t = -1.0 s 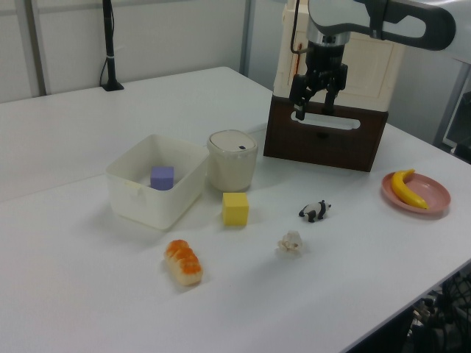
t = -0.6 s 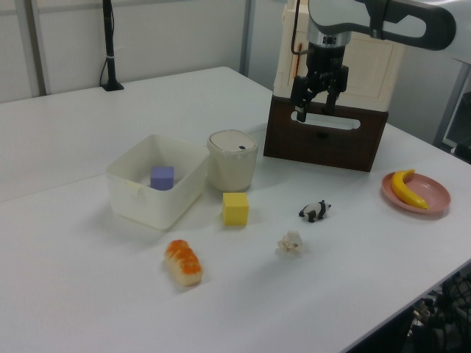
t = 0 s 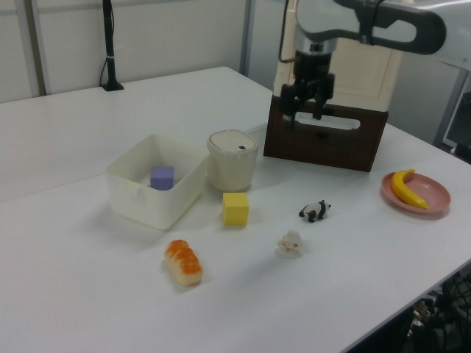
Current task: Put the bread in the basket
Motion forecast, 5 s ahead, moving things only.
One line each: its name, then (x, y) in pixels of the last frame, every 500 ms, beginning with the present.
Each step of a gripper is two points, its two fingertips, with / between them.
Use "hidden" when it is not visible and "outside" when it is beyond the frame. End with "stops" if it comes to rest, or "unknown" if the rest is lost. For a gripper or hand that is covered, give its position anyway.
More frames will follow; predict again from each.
bread roll with orange top: (183, 263) (183, 263) (183, 263) (183, 263) (184, 262) (185, 257) (179, 231) (183, 176) (174, 163) (153, 190) (151, 193)
gripper: (316, 119)/(290, 129) (273, 147)/(246, 157) (226, 190)/(190, 199) (207, 239)/(172, 251) (208, 254)/(173, 267) (195, 260)/(180, 266) (184, 236)/(178, 237) (187, 178)/(182, 179) (185, 142)/(173, 143) (198, 140)/(164, 142) (200, 144)/(167, 148)

